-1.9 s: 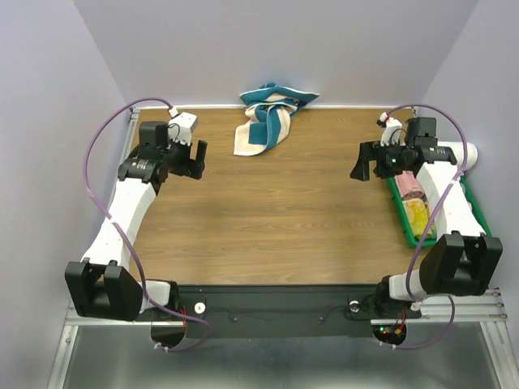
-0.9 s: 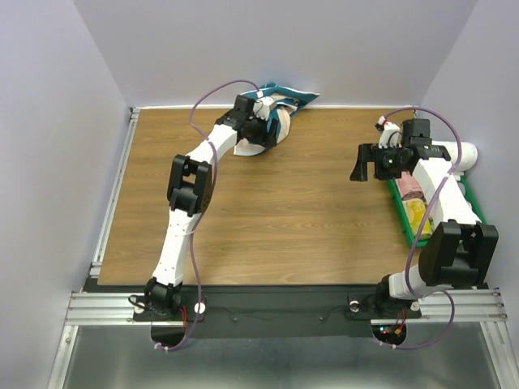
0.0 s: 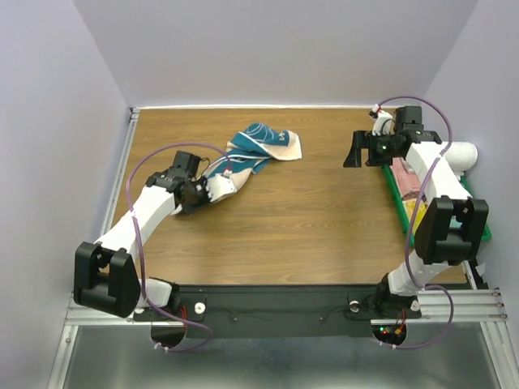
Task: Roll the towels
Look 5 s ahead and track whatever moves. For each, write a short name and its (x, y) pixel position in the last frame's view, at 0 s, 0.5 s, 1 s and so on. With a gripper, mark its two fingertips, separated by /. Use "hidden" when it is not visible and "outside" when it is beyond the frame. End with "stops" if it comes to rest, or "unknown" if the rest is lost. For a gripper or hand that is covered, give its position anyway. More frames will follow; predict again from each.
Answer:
teal and cream Doraemon towel: (241, 160) (224, 177) (224, 177) (224, 177) (227, 176) (244, 171) (259, 185) (260, 194) (257, 196) stops
robot's left gripper: (197, 206)/(197, 206) (166, 189)/(173, 199) (193, 169)/(202, 176) (216, 176)/(216, 176) (205, 165)/(214, 171) (209, 178)/(209, 178) (208, 231)/(208, 231) (204, 238)/(204, 238) (208, 222)/(208, 222) (208, 220)/(208, 220) (193, 203)/(197, 212)
robot's right gripper: (343, 165)/(364, 163) (291, 172)/(309, 163) (279, 173)/(291, 165) (291, 169)/(291, 169) (300, 146)/(300, 146) (307, 132)/(307, 132) (338, 123)/(338, 123) (322, 136)/(332, 137) (335, 167)/(354, 165) (329, 194)/(344, 194) (333, 192)/(333, 192)

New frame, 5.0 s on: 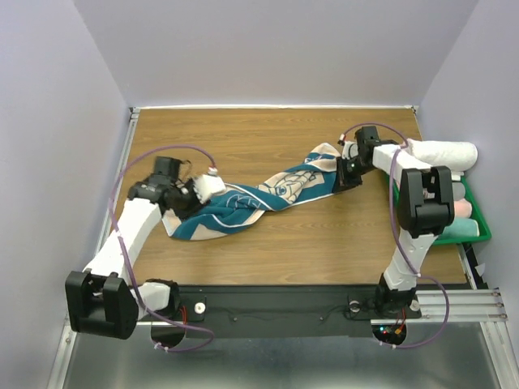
teal and cream Doraemon towel: (255, 197) (252, 197) (251, 197) (250, 197) (250, 197) (247, 195) (250, 153) (257, 145) (268, 186) (255, 200) (252, 175)
robot's left gripper: (193, 203)/(197, 212) (165, 177)/(179, 190) (157, 177)/(173, 187) (147, 183)/(163, 190) (157, 187)/(168, 191) (166, 185)/(166, 185) (147, 117)/(147, 117) (134, 103)/(134, 103) (128, 128)/(128, 128) (148, 140)/(148, 140) (139, 124)/(162, 129)
robot's right gripper: (333, 192)/(333, 192) (334, 178)/(348, 179) (332, 187)/(343, 187) (333, 190)/(333, 190) (330, 182)/(330, 182) (329, 174)/(329, 174) (362, 122)/(362, 122) (399, 97)/(399, 97) (417, 121)/(417, 121) (362, 147)/(362, 147) (348, 120)/(365, 129)

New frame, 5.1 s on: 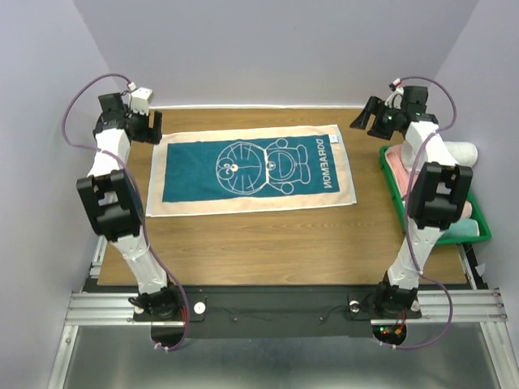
teal and cream Doraemon towel: (251, 170) (251, 170) (251, 170) (251, 171) (252, 172) (248, 175) (247, 176) (250, 180) (258, 190) stops
robot's left gripper: (140, 131)/(161, 137) (161, 188)/(163, 189) (161, 201)/(163, 202) (155, 213)/(156, 214) (150, 214)/(150, 214) (148, 221)/(150, 222) (146, 205)/(154, 208) (151, 215)/(154, 216) (150, 222)/(159, 226) (123, 135)/(147, 144) (120, 111)/(144, 117)
robot's right gripper: (350, 126)/(366, 132) (338, 178)/(343, 178) (348, 196)/(353, 195) (354, 203)/(357, 203) (359, 205)/(361, 205) (372, 220)/(375, 218) (342, 201)/(347, 199) (350, 214)/(355, 212) (352, 230)/(366, 221) (342, 144)/(358, 137) (345, 145)/(355, 142)

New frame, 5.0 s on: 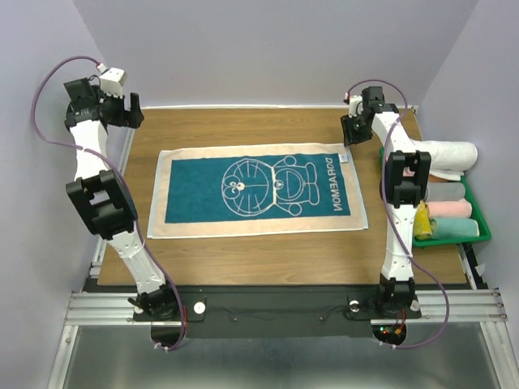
teal and cream Doraemon towel: (258, 190) (258, 190) (258, 190) (258, 190) (258, 190) (258, 190) (256, 183) (254, 191) (254, 202) stops
robot's left gripper: (120, 111)/(144, 117) (138, 129)/(157, 133) (149, 142)/(165, 145) (158, 147)/(168, 149) (161, 149)/(168, 150) (166, 146)/(166, 146) (156, 130)/(156, 130) (153, 160)/(153, 160) (153, 201)/(153, 201) (155, 207)/(155, 207) (153, 206)/(153, 206)
robot's right gripper: (345, 145)/(355, 142) (341, 145)/(351, 143) (344, 143)/(344, 143) (343, 143)/(343, 143) (343, 143)/(343, 143) (343, 143)/(343, 143) (353, 134)/(353, 134) (357, 159)/(357, 159) (360, 200)/(360, 200) stops

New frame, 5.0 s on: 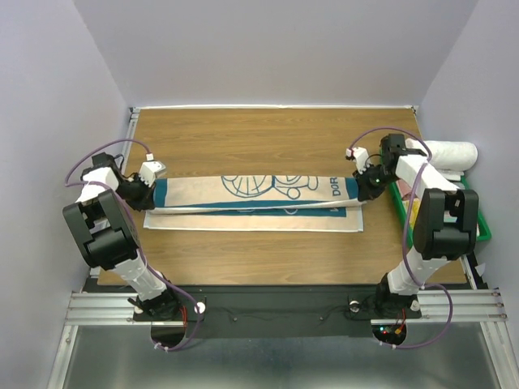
teal and cream Doraemon towel: (254, 203) (252, 207) (251, 209) (250, 209) (249, 211) (249, 213) (249, 215) (250, 216) (250, 217) (250, 217) (254, 203)
robot's left gripper: (154, 206)/(154, 206) (147, 206)/(147, 206) (147, 213)/(147, 213) (141, 197)/(141, 197) (140, 209)/(140, 209) (144, 220)/(144, 220) (144, 218)/(144, 218) (139, 205)/(139, 205) (133, 204)/(140, 212) (155, 206)/(158, 208) (171, 184)/(172, 184)
robot's right gripper: (360, 199)/(360, 199) (359, 207)/(359, 207) (356, 217)/(356, 217) (357, 205)/(357, 205) (360, 212)/(360, 212) (358, 224)/(358, 224) (358, 225)/(358, 225) (360, 220)/(360, 220) (357, 223)/(364, 213) (346, 214)/(351, 210) (346, 224)/(351, 219)

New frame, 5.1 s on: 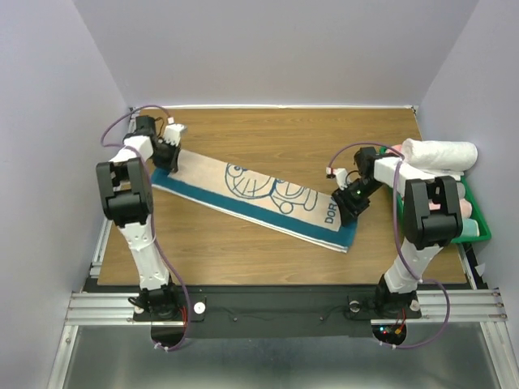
teal and cream Doraemon towel: (255, 199) (251, 190) (251, 190) (261, 196) (264, 192) stops
robot's left gripper: (177, 170)/(177, 170) (184, 139)/(193, 142) (220, 157)/(222, 157) (231, 152)/(231, 152) (263, 147)/(264, 148) (245, 143)/(254, 149) (222, 146)/(229, 157) (230, 199)/(233, 211) (254, 255)/(250, 268) (271, 271)/(265, 289) (273, 275)/(270, 286)
robot's right gripper: (343, 225)/(349, 219) (318, 242)/(322, 235) (321, 220)/(322, 218) (310, 240)/(311, 239) (289, 260)/(291, 259) (289, 270)/(292, 267) (290, 256)/(292, 253) (292, 274)/(294, 272) (287, 271)/(292, 270) stops

